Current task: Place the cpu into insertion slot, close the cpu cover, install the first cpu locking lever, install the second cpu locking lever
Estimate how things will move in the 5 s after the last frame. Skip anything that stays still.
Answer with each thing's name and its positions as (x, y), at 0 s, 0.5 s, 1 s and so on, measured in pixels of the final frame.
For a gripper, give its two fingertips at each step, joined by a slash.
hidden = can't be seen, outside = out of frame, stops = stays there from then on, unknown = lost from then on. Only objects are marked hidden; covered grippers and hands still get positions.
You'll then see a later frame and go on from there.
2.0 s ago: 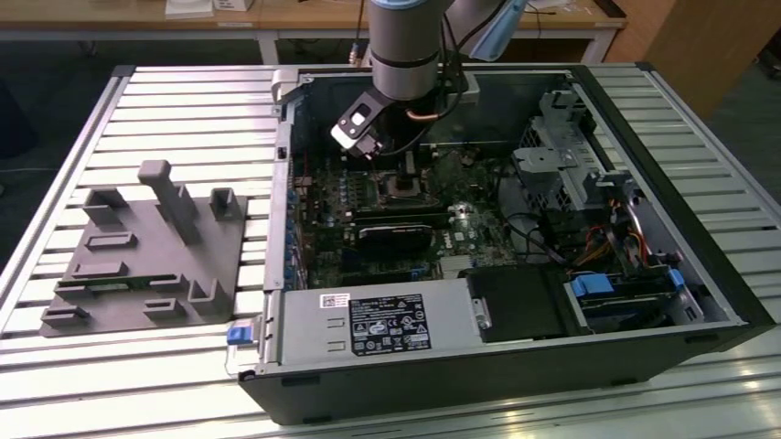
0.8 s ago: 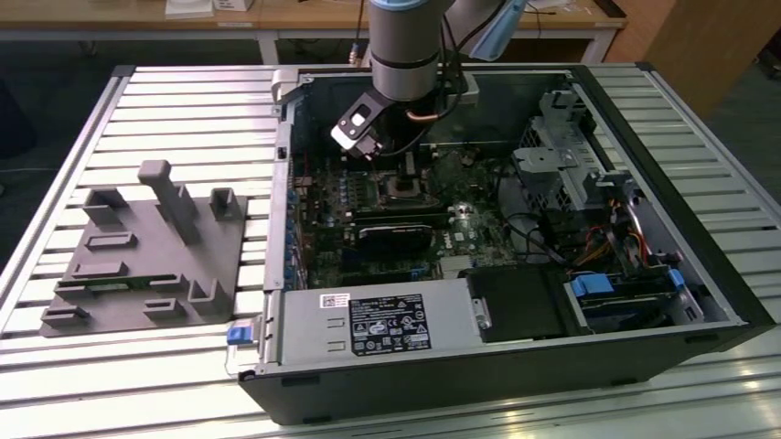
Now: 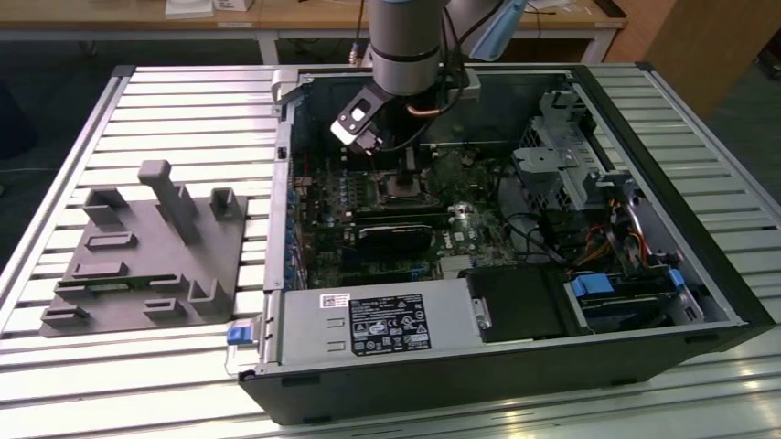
gripper: (406, 190)/(406, 190) (407, 184)/(407, 184) (408, 178)/(407, 177) (408, 173)/(408, 173) (408, 173)/(408, 172) (408, 173)/(408, 172) (408, 172)/(408, 172) (409, 169)/(409, 168) (409, 165)/(409, 165) stops

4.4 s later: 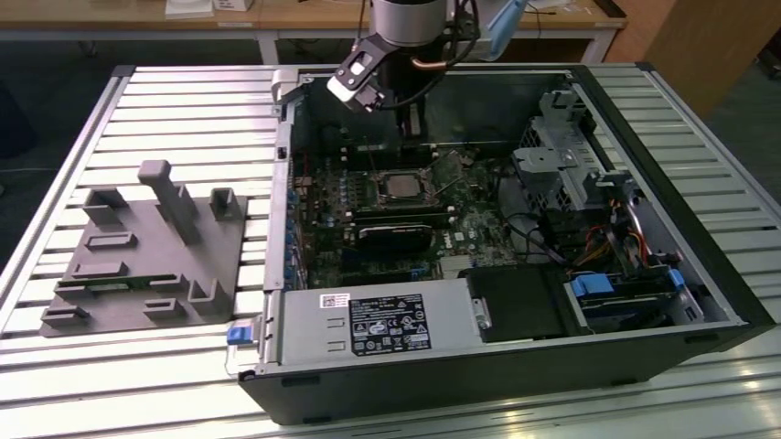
gripper: (409, 163)/(409, 163) (409, 162)/(409, 162) (416, 162)/(416, 162) (421, 161)/(421, 161) (426, 161)/(426, 161) (430, 161)/(430, 161) (434, 161)/(434, 160) (439, 160)/(439, 160) (445, 160)/(445, 160) (453, 159)/(453, 159) (460, 159)/(460, 159)

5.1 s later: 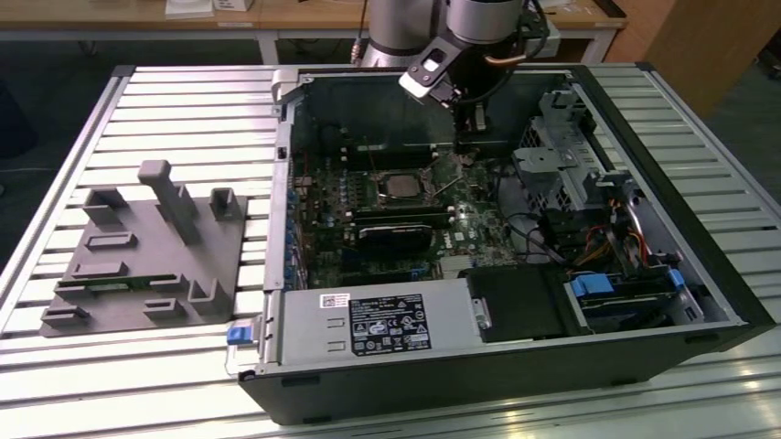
gripper: (462, 159)/(462, 158) (468, 159)/(468, 158) (471, 160)/(471, 159) (473, 163)/(473, 163) (472, 167)/(472, 167) (471, 171)/(471, 171) (470, 173)/(470, 173) (469, 174)/(469, 173) (460, 175)/(460, 175) stops

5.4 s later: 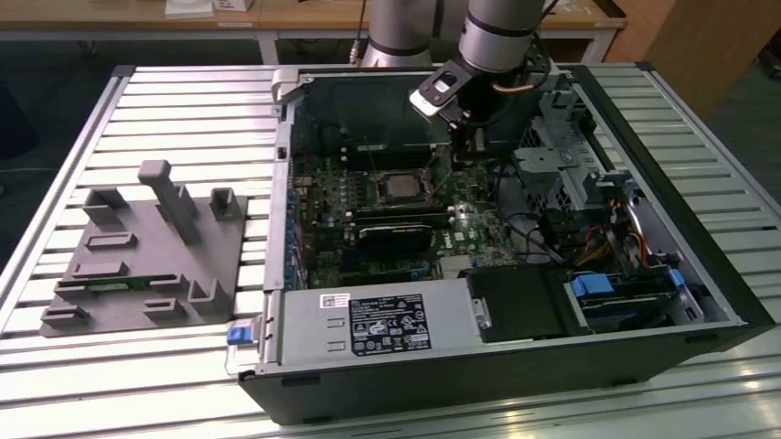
metal CPU socket cover: (439, 169) (435, 168) (430, 167) (418, 175) (404, 185) stops
gripper: (453, 175)/(453, 175) (449, 176)/(449, 176) (443, 176)/(442, 176) (435, 177)/(435, 176) (433, 177)/(433, 176) (426, 177)/(426, 177) (420, 179)/(420, 179) (414, 181)/(414, 181) (410, 184)/(410, 184) stops

